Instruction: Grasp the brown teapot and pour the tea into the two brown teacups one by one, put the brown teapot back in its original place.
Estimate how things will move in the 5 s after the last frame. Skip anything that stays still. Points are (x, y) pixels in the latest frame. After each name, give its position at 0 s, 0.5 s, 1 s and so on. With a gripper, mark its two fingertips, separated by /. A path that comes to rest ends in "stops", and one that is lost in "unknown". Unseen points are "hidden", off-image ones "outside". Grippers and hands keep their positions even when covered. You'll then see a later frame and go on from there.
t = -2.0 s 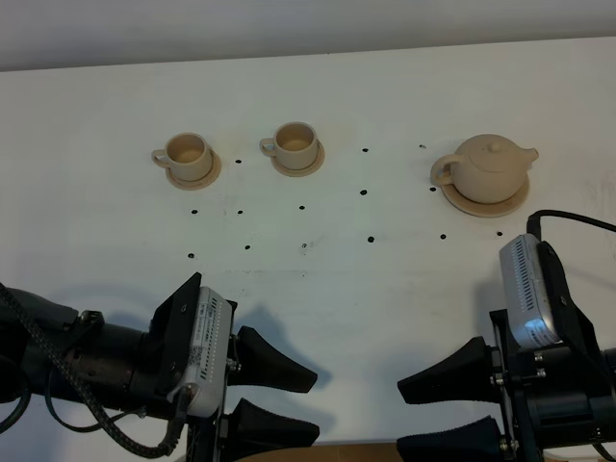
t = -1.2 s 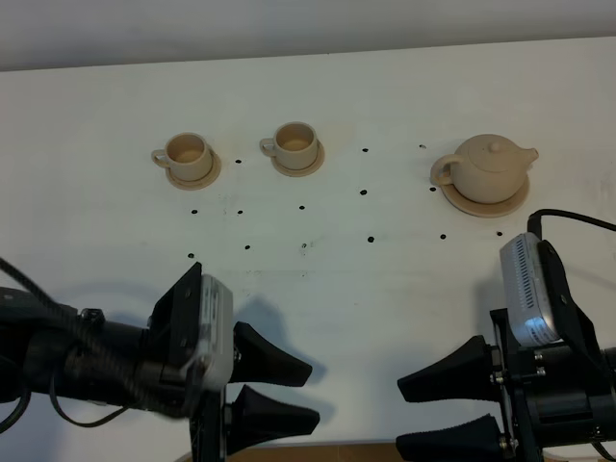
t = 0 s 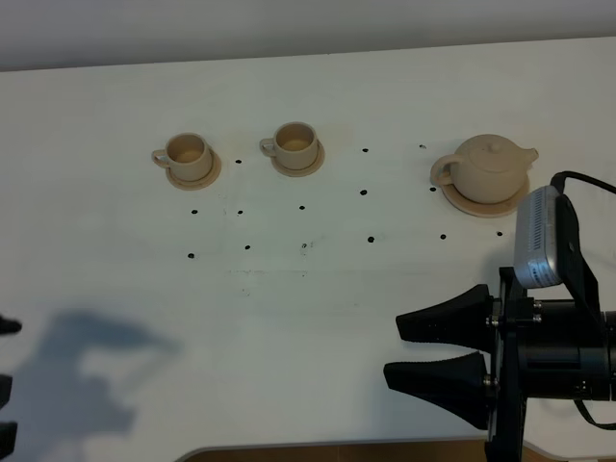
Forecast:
right gripper: (398, 327)/(386, 375) (398, 323)/(385, 371) (398, 321)/(384, 370) (397, 298)/(381, 340) (388, 186)/(363, 206) (356, 143)/(334, 153) (372, 141)/(346, 149) (395, 148)/(367, 162) (417, 156)/(387, 174) (438, 167)/(406, 189) (453, 190)/(417, 212)

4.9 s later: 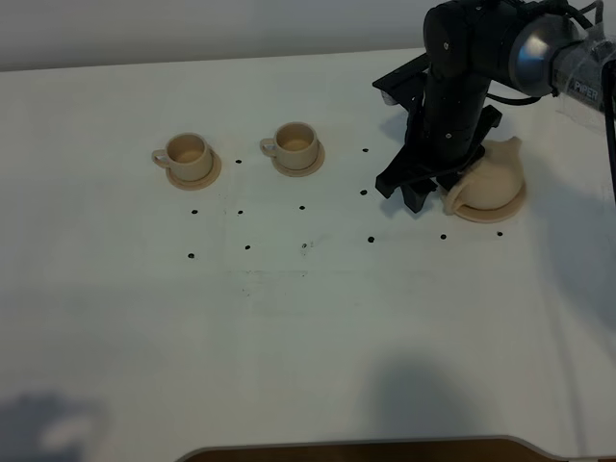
right gripper: (451, 188)/(415, 210) (457, 196)/(423, 218) (464, 208)/(430, 230) (472, 226)/(438, 248) (471, 217)/(435, 236) (470, 206)/(433, 223) (472, 197)/(433, 213) (492, 199)/(454, 215) (512, 202)/(474, 217) (529, 205)/(492, 219) (527, 211)/(490, 226)

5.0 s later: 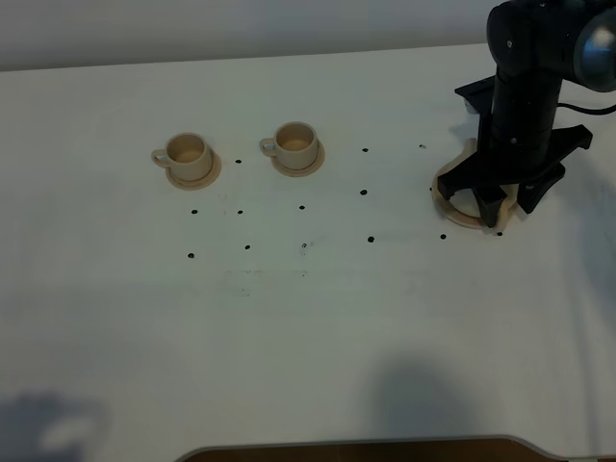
brown teapot: (482, 183) (482, 183) (482, 182) (479, 178) (474, 174) (470, 169) (428, 140) (381, 112) (362, 110) (354, 116) (345, 121)
right gripper: (527, 212)/(490, 226) (524, 206)/(489, 220) (520, 208)/(495, 218) (515, 209)/(503, 215) (510, 202)/(498, 207) (506, 195)/(492, 199) (464, 168)/(452, 173) (420, 141)/(409, 147) (403, 136)/(393, 142) (394, 138)/(384, 145) (385, 140)/(376, 147)

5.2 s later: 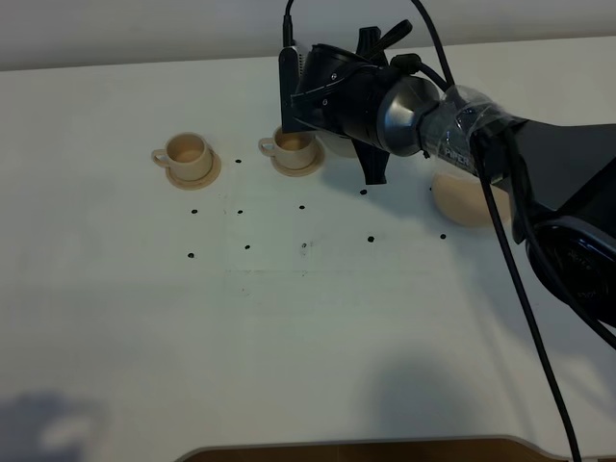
brown teapot: (343, 123) (335, 117) (331, 113) (329, 111) (327, 107) (325, 104) (323, 101) (322, 100) (322, 100) (322, 99) (327, 100)
right gripper: (382, 141)/(373, 148) (377, 126)/(369, 134) (373, 114)/(367, 122) (370, 105)/(364, 112) (366, 95)/(361, 103) (363, 86)/(359, 94) (359, 79)/(356, 86) (357, 76)/(354, 84) (357, 76)/(354, 83) (356, 75)/(353, 83) (366, 89)/(361, 97)

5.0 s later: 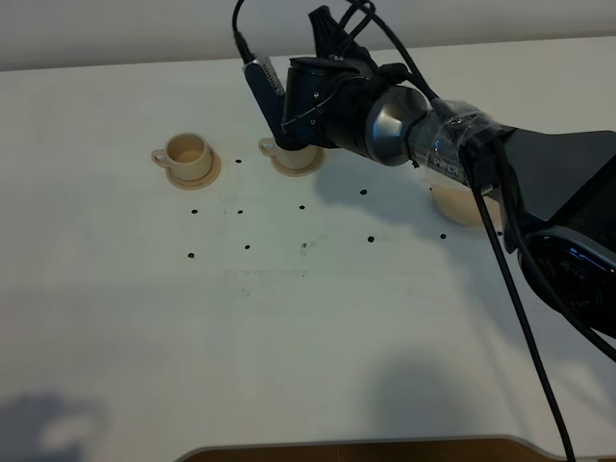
brown teapot: (327, 100) (340, 107) (333, 133) (332, 159) (281, 132) (237, 109) (233, 114) (229, 111) (225, 107) (222, 106) (216, 100)
right gripper: (367, 90)/(362, 98) (380, 125)/(371, 133) (372, 157)/(361, 164) (367, 186)/(356, 193) (321, 157)/(310, 164) (281, 129)/(273, 137) (275, 124)/(271, 133) (268, 109)/(268, 118) (261, 91)/(265, 101) (253, 82)/(260, 90) (245, 71)/(252, 79)

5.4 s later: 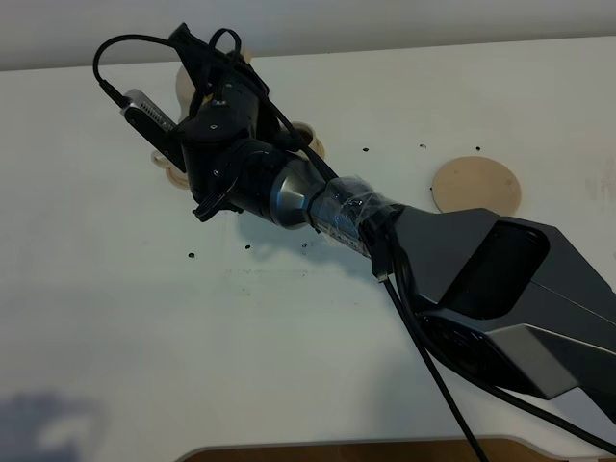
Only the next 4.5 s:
brown teapot: (212, 95) (209, 93) (207, 91) (205, 90) (201, 88) (199, 86) (200, 90) (203, 95) (218, 106) (223, 99)
right gripper: (237, 61)/(245, 68) (232, 57)/(241, 64) (226, 54)/(237, 60) (222, 51)/(233, 56) (216, 49)/(228, 54) (211, 46)/(222, 51) (213, 50)/(225, 56) (219, 58)/(230, 64) (243, 80)/(252, 88) (262, 93)/(264, 103)

